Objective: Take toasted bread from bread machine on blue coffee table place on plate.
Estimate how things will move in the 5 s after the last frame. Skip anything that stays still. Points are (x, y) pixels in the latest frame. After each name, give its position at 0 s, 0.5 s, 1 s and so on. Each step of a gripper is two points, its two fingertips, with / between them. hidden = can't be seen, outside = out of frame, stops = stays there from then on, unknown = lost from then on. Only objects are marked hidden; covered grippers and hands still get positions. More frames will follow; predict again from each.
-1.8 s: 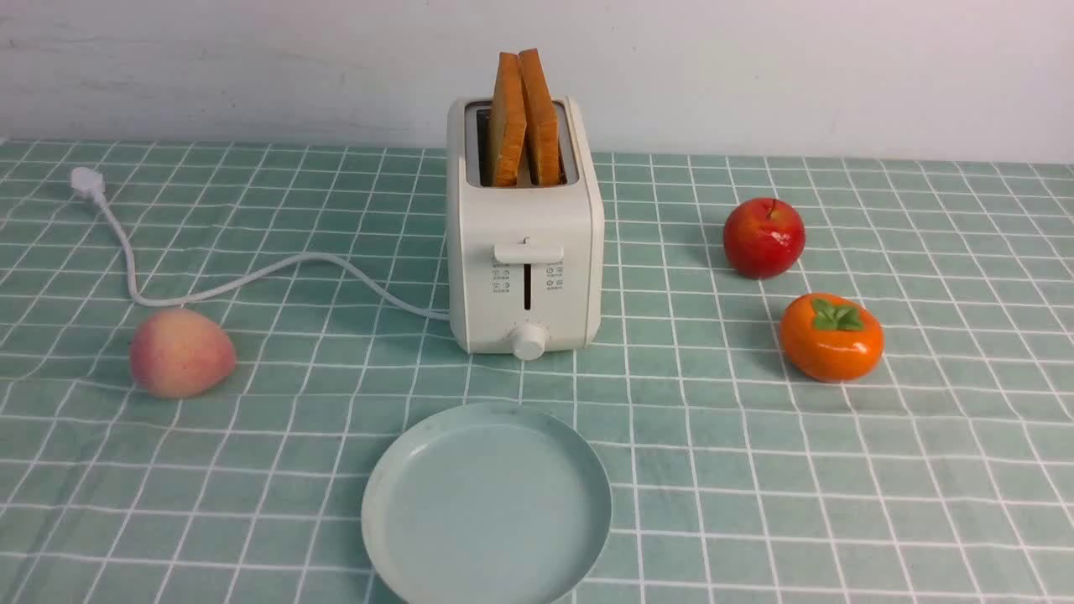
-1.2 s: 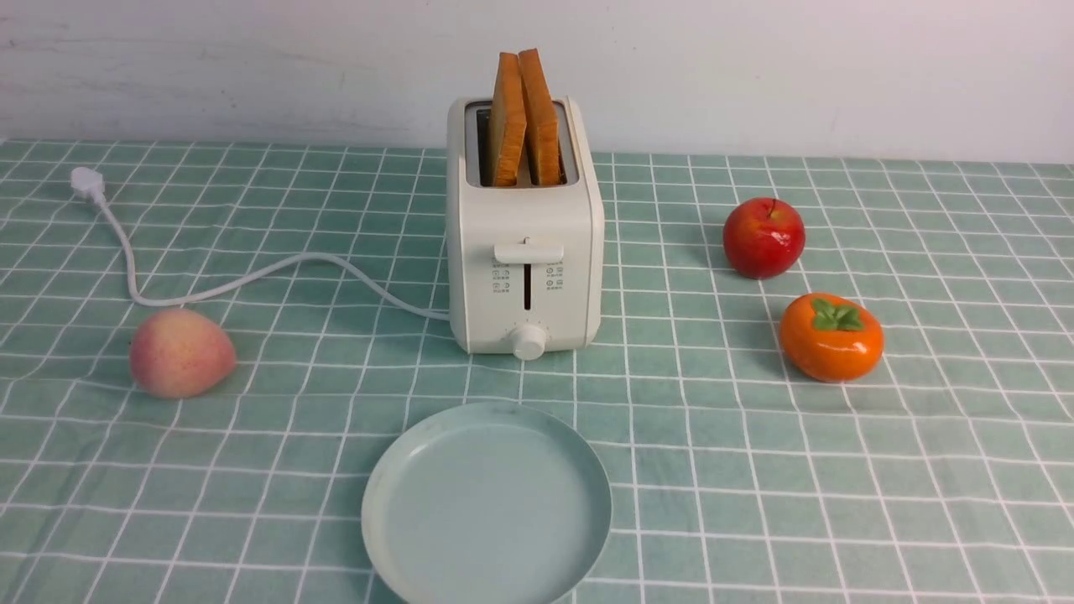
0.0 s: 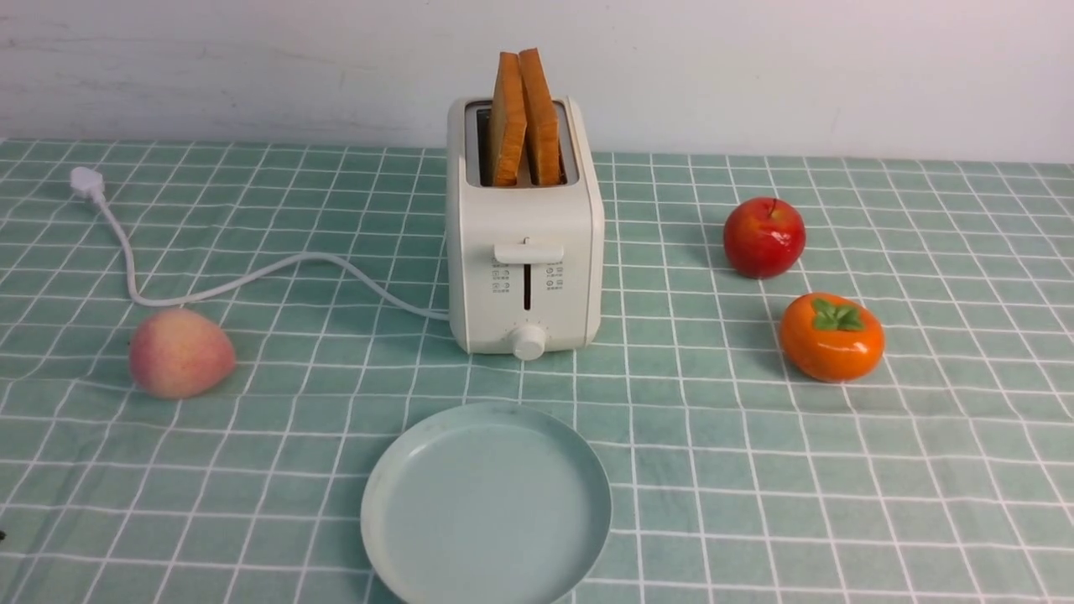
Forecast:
toasted bread slice: (540, 124) (540, 124) (540, 124) (540, 124) (540, 124) (540, 124) (540, 124) (540, 124) (564, 80) (648, 79) (516, 361)
robot's right gripper: outside outside (1046, 249)/(1049, 250) (672, 151)/(691, 149) (550, 118)/(620, 103) (531, 112)/(585, 101) (528, 109)/(582, 98) (527, 124)/(580, 112) (576, 71)/(584, 69) outside (542, 324)/(550, 324)

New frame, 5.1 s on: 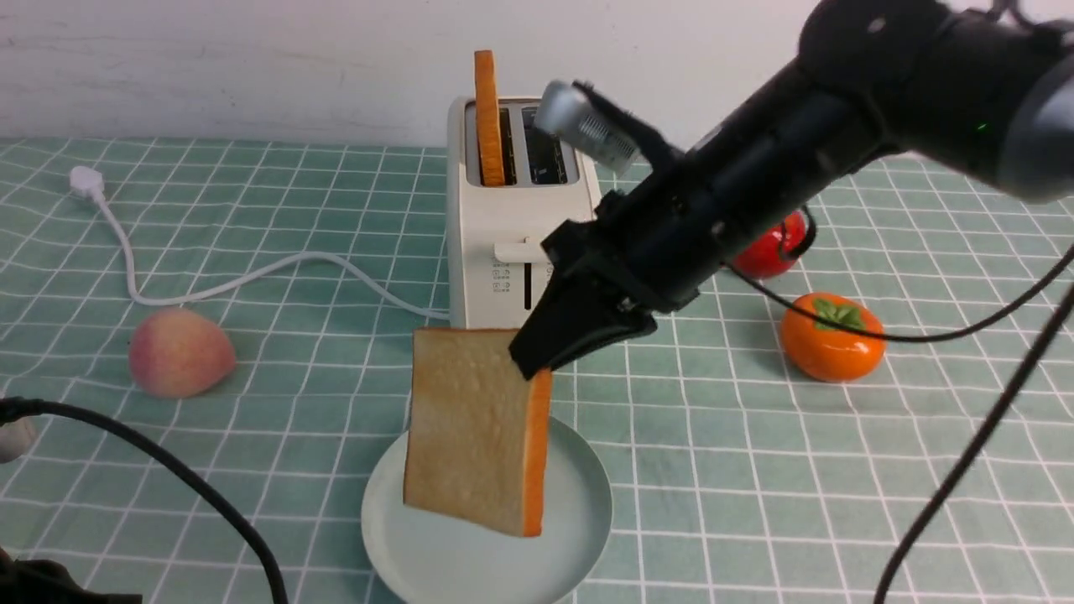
toasted bread slice: (478, 431) (494, 473) (499, 503) (493, 510) stops
toasted bread slice: (488, 126) (488, 126) (488, 126) (488, 126) (488, 126) (488, 126) (484, 126) (483, 39) (470, 173) (481, 316) (491, 460)
robot's left gripper: outside outside outside (211, 417)/(211, 417) (379, 211)/(380, 211) (444, 77)/(476, 65) (457, 139)/(508, 122) outside (431, 286)/(443, 285) (477, 419)/(488, 414) (386, 462)/(433, 450)
robot's right gripper: (519, 357)/(527, 357) (509, 428)/(527, 431) (633, 303)/(693, 293) outside outside outside outside outside outside outside outside

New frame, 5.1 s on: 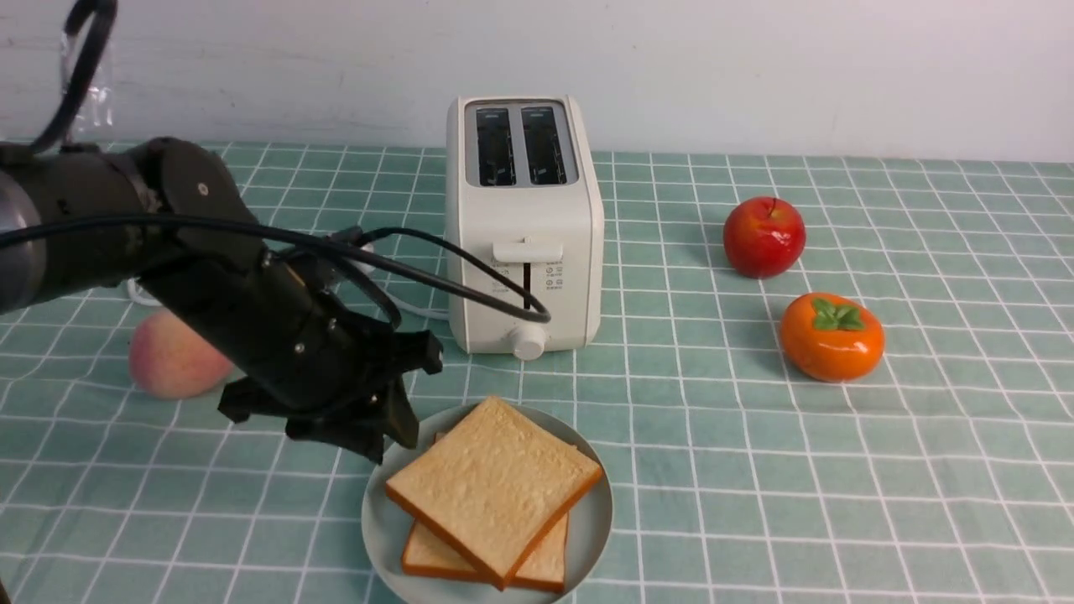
robot's left gripper: (383, 447)/(415, 439) (306, 339)/(306, 339) (183, 510)/(183, 510) outside (73, 426)/(74, 426) outside outside stops

